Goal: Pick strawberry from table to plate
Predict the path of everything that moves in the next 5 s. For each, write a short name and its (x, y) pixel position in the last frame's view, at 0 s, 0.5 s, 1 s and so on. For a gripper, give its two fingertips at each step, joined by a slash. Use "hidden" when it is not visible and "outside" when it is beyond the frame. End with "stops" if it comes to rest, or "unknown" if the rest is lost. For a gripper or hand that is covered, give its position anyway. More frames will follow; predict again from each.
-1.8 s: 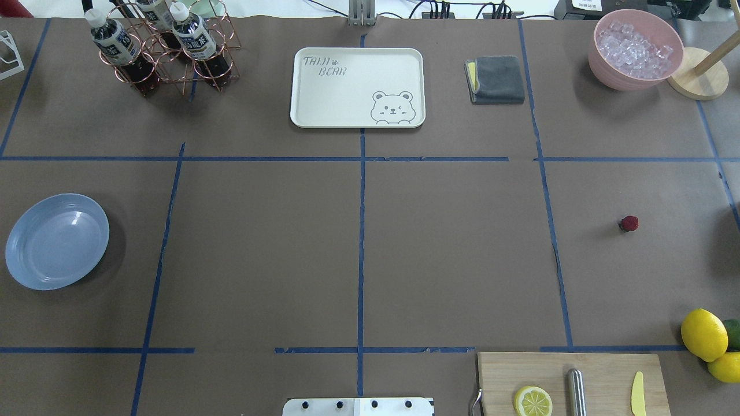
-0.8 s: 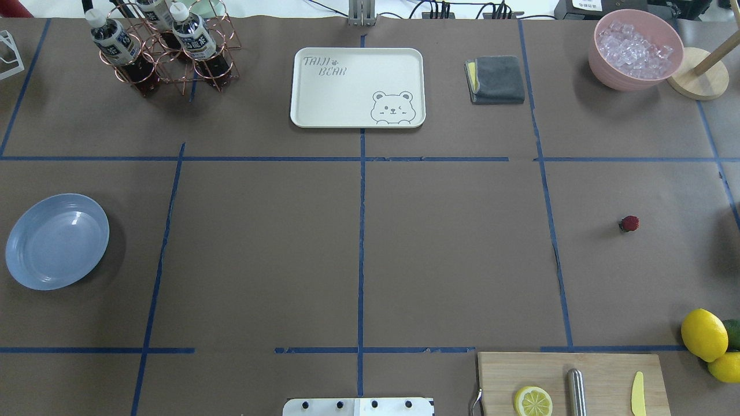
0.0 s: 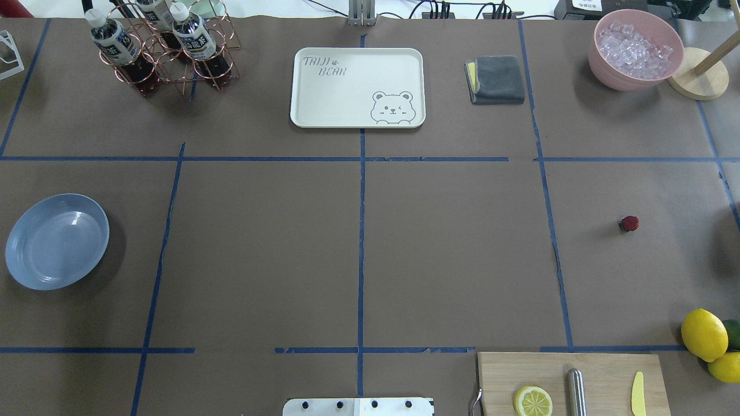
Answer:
blue plate: (57, 242) (57, 242) (57, 242) (57, 242) (58, 242) (62, 237) (85, 187) (159, 170) (262, 191) (339, 216) (356, 235)
robot's left gripper: outside outside/(3, 220) outside/(27, 233) (3, 245)/(33, 241) (17, 245)/(25, 244) (24, 242)/(26, 242) (26, 197)/(28, 196) (111, 157)/(113, 156) (230, 189)/(231, 188) (297, 236)/(299, 235) (314, 252)/(316, 251)
robot's right gripper: outside outside outside outside outside outside outside (681, 113)/(719, 119) (645, 125)/(684, 131) (644, 154)/(685, 157) (642, 164)/(683, 166)

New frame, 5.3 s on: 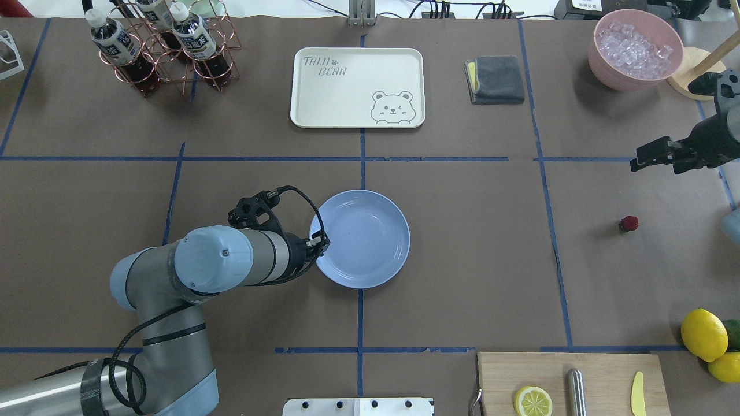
red strawberry: (629, 223) (629, 223) (629, 223) (629, 223) (629, 223) (630, 222) (623, 215) (563, 192) (503, 170) (403, 214) (377, 231)
robot's left gripper: (316, 255)/(324, 250) (296, 249)/(334, 229) (286, 236)/(326, 216) (285, 234)/(324, 214) (284, 234)/(324, 214) (283, 234)/(323, 214) (283, 230)/(323, 210) (259, 203)/(301, 189) (190, 169)/(233, 166) (89, 136)/(134, 144) (37, 122)/(83, 135)
robot's right gripper: (641, 165)/(682, 167) (629, 178)/(670, 178) (618, 206)/(658, 203) (618, 217)/(657, 214) (621, 219)/(655, 216) (625, 219)/(646, 218) (629, 210)/(643, 208) (593, 173)/(609, 172) (493, 162)/(509, 162) (402, 208)/(418, 209) (370, 229)/(385, 228)

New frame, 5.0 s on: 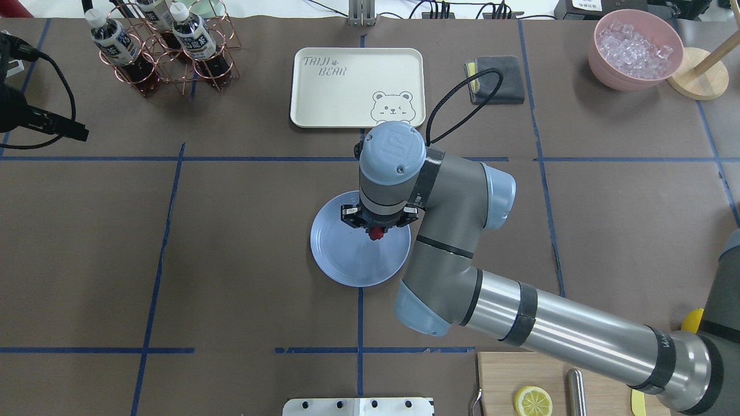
robot's left gripper: (36, 122)/(83, 135) (34, 123)/(80, 136) (33, 123)/(80, 136) (34, 123)/(81, 136) (34, 123)/(80, 136) (15, 130)/(61, 143) outside outside outside stops
robot's right gripper: (369, 229)/(384, 228) (363, 235)/(378, 234) (360, 236)/(375, 236) (355, 234)/(381, 233) (349, 218)/(394, 217) (430, 181)/(481, 177) (575, 142)/(627, 131) (736, 125)/outside outside outside outside

